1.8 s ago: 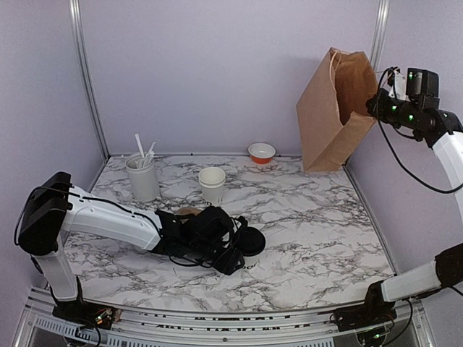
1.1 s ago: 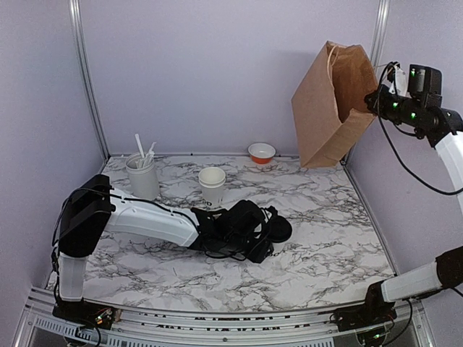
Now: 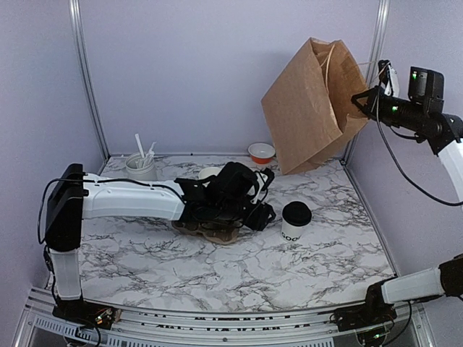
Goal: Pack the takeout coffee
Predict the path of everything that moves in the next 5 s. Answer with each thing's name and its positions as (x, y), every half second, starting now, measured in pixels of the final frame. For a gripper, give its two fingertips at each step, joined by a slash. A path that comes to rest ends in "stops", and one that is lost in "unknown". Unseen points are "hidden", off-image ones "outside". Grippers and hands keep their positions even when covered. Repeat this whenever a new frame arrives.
brown paper bag: (313, 108) (242, 137) (171, 167) (159, 199) (167, 213) (182, 210) (179, 210) (174, 209) (146, 218) (131, 229) (149, 214)
brown pulp cup carrier: (206, 226) (206, 226) (206, 226) (212, 224) (220, 221) stops
robot's left gripper: (258, 209)/(273, 217) (185, 177)/(203, 177) (118, 202)/(133, 196) (103, 231)/(117, 226) (97, 219)/(112, 213) (97, 206)/(111, 198) (95, 192)/(102, 182) (111, 170)/(113, 167) (104, 145)/(104, 144) (108, 155)/(108, 155) (114, 150)/(114, 150)
robot's right gripper: (351, 98)/(351, 98) (286, 108)/(286, 108) (209, 143)/(209, 143) (171, 189)/(178, 188) (157, 191)/(184, 183) (183, 198)/(206, 190) (177, 193)/(200, 186) (176, 190)/(200, 184) (181, 182)/(206, 175) (205, 193)/(230, 185) (208, 209)/(230, 207)

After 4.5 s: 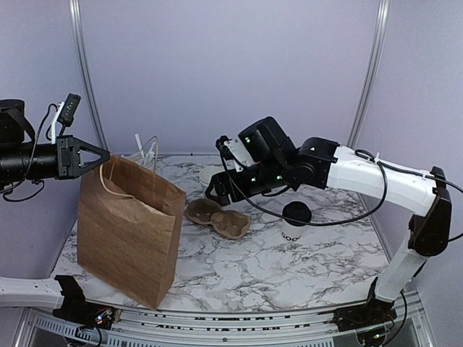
brown paper bag: (130, 229) (150, 213) (161, 208) (153, 217) (157, 216) stops
brown pulp cup carrier: (218, 219) (218, 219) (224, 218) (246, 215) (247, 215) (245, 213) (245, 211) (247, 210) (247, 210) (247, 211) (245, 215)
robot's left gripper: (109, 156)/(109, 155) (114, 150)/(115, 150) (118, 142)/(118, 142) (118, 139)/(118, 139) (118, 139)/(118, 139) (116, 137)/(116, 137) (115, 138)/(115, 138) (116, 139)/(116, 139) (116, 139)/(116, 139) (114, 138)/(114, 138) (119, 140)/(119, 140)
robot's right gripper: (208, 193)/(232, 186) (208, 211)/(230, 209) (218, 226)/(239, 227) (239, 210)/(260, 212) (232, 215)/(255, 215) (235, 217)/(256, 219) (240, 225)/(261, 224) (241, 211)/(262, 213) (240, 204)/(260, 210) (239, 209)/(257, 215) (238, 220)/(255, 222)

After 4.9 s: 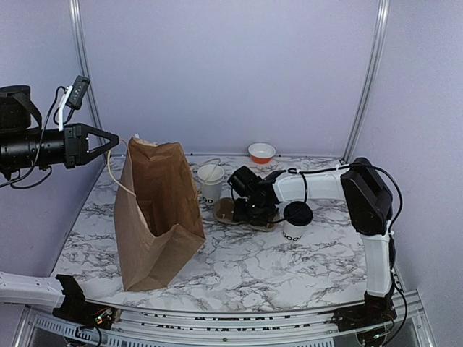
brown paper bag: (157, 215) (165, 215) (173, 214) (180, 213) (175, 216) (176, 215) (164, 206) (153, 203) (161, 212) (185, 215) (205, 217)
brown pulp cup carrier: (245, 214) (242, 220) (239, 225) (239, 228) (239, 230) (238, 229) (235, 215) (233, 192) (258, 154) (265, 114) (252, 123)
robot's left gripper: (117, 140)/(118, 140) (126, 137)/(127, 137) (138, 134)/(138, 134) (142, 134)/(143, 134) (143, 136)/(144, 136) (139, 135)/(140, 135) (129, 131)/(129, 131) (113, 123)/(113, 123) (121, 129)/(121, 129) (163, 133)/(163, 133) (186, 131)/(186, 131)
robot's right gripper: (238, 218)/(255, 221) (232, 235)/(248, 231) (233, 233)/(251, 228) (229, 236)/(247, 231) (228, 234)/(245, 229) (230, 233)/(243, 229) (229, 226)/(240, 223) (225, 198)/(236, 196) (249, 159)/(262, 158) (273, 104)/(286, 102) (241, 131)/(250, 121)

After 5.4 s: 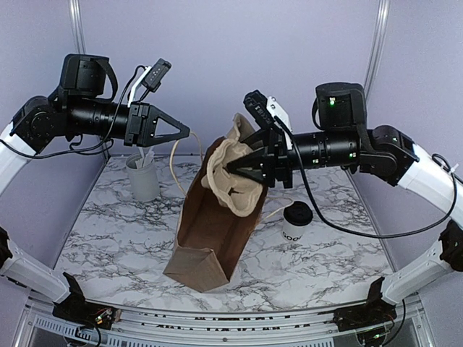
brown paper bag: (217, 220) (207, 217) (211, 220) (215, 224) (213, 224) (199, 225) (187, 224) (183, 223) stops
brown pulp cup carrier: (234, 166) (225, 191) (225, 198) (226, 205) (220, 216) (202, 217) (187, 210) (180, 207) stops
robot's left gripper: (188, 132)/(188, 132) (192, 134)/(192, 134) (193, 139)/(193, 139) (196, 146)/(195, 146) (189, 140)/(189, 140) (179, 140)/(179, 140) (161, 139)/(161, 138) (154, 137)/(154, 137) stops
robot's right gripper: (228, 168)/(233, 152) (218, 195)/(220, 177) (219, 205)/(220, 189) (222, 210)/(224, 196) (217, 222)/(220, 208) (201, 214)/(206, 201) (188, 205)/(195, 194) (183, 206)/(190, 195) (181, 205)/(189, 194) stops

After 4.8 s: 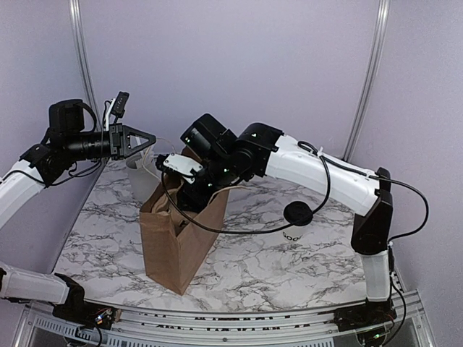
brown pulp cup carrier: (179, 210) (179, 212) (180, 214) (181, 216) (181, 216) (183, 220) hidden hidden hidden hidden hidden
robot's left gripper: (154, 140)/(154, 140) (153, 141)/(153, 141) (150, 142)/(151, 142) (150, 142)/(150, 142) (151, 143)/(151, 143) (151, 143)/(151, 143) (151, 142)/(151, 142) (150, 141)/(150, 140) (150, 138)/(150, 138) (147, 136)/(149, 134) (142, 133)/(146, 129)
robot's right gripper: (181, 206)/(190, 193) (182, 207)/(191, 194) (185, 206)/(191, 197) (188, 209)/(194, 200) (187, 210)/(195, 198) (184, 204)/(194, 188) (182, 198)/(194, 182) (176, 181)/(191, 165) (192, 130)/(215, 118) (237, 131)/(264, 125) (270, 165)/(301, 160)

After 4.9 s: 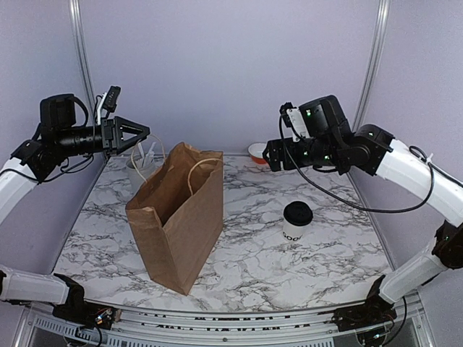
white coffee cup with black lid: (297, 221) (297, 221) (297, 221) (297, 221) (297, 221) (297, 221) (296, 221) (294, 214) (292, 203) (292, 201) (293, 198)
robot's left gripper: (145, 135)/(148, 131) (136, 129)/(141, 124) (135, 131)/(140, 125) (134, 132)/(139, 127) (134, 133)/(140, 127) (135, 133)/(140, 127) (136, 134)/(141, 128) (126, 130)/(132, 126) (133, 168)/(141, 168) (141, 173)/(152, 174) (148, 177)/(157, 179)
robot's right gripper: (264, 154)/(294, 150) (282, 194)/(312, 189) (290, 206)/(318, 202) (289, 209)/(314, 205) (288, 211)/(311, 208) (287, 213)/(310, 210) (288, 212)/(308, 210) (287, 206)/(307, 203) (285, 193)/(305, 191) (286, 191)/(306, 188) (288, 188)/(308, 186)

